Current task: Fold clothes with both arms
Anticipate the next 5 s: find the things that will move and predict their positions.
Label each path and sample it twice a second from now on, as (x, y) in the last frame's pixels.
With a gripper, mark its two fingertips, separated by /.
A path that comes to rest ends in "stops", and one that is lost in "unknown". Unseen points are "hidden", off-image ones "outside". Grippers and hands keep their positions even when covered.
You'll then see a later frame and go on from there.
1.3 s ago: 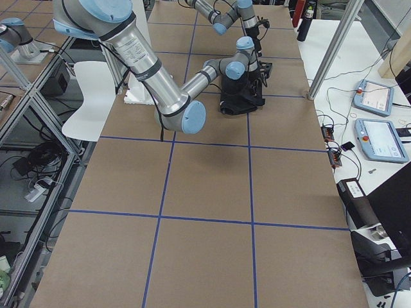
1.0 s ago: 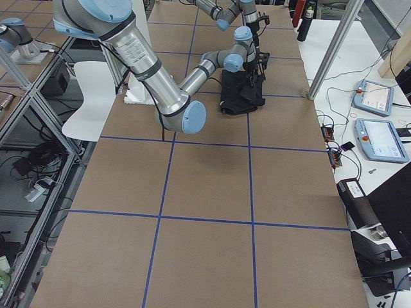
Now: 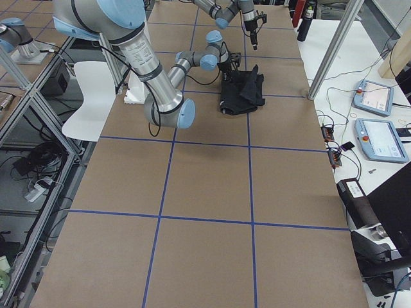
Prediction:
robot's left gripper: (256, 46)/(255, 50) (256, 45)/(255, 49) (254, 43)/(253, 47) (253, 43)/(251, 47) (251, 37)/(250, 42) (250, 17)/(246, 24) outside/(238, 2) outside outside outside outside
robot's right gripper: (231, 82)/(231, 82) (243, 87)/(243, 87) (267, 95)/(267, 95) (277, 93)/(277, 93) (272, 91)/(272, 95) (262, 89)/(264, 99) (251, 106)/(255, 119) (236, 146)/(242, 163) (212, 178)/(216, 199) (207, 182)/(210, 204) (206, 185)/(208, 207)

